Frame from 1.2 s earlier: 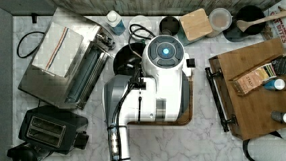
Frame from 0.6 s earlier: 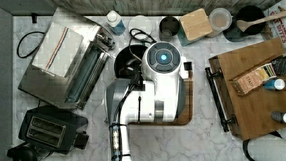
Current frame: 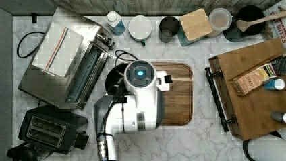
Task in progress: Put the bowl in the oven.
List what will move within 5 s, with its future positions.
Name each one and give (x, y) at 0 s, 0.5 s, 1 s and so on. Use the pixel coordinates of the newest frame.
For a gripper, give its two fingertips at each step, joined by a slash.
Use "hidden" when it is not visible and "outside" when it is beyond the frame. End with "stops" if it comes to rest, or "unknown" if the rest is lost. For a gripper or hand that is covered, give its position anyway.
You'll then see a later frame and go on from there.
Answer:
black bowl: (124, 82) (109, 89) (100, 85) (96, 75) (94, 72) (91, 72) (89, 72) (85, 72) (82, 71) (78, 69) (74, 68)
gripper: (143, 95)/(139, 92) (127, 100)/(123, 98) (118, 95)/(115, 93) (111, 81)/(108, 79) (102, 74)/(99, 73) (96, 74)/(92, 72) (89, 78)/(86, 76) (93, 79)/(87, 74) (102, 79)/(90, 68) (109, 77)/(99, 64) (106, 78)/(95, 66)

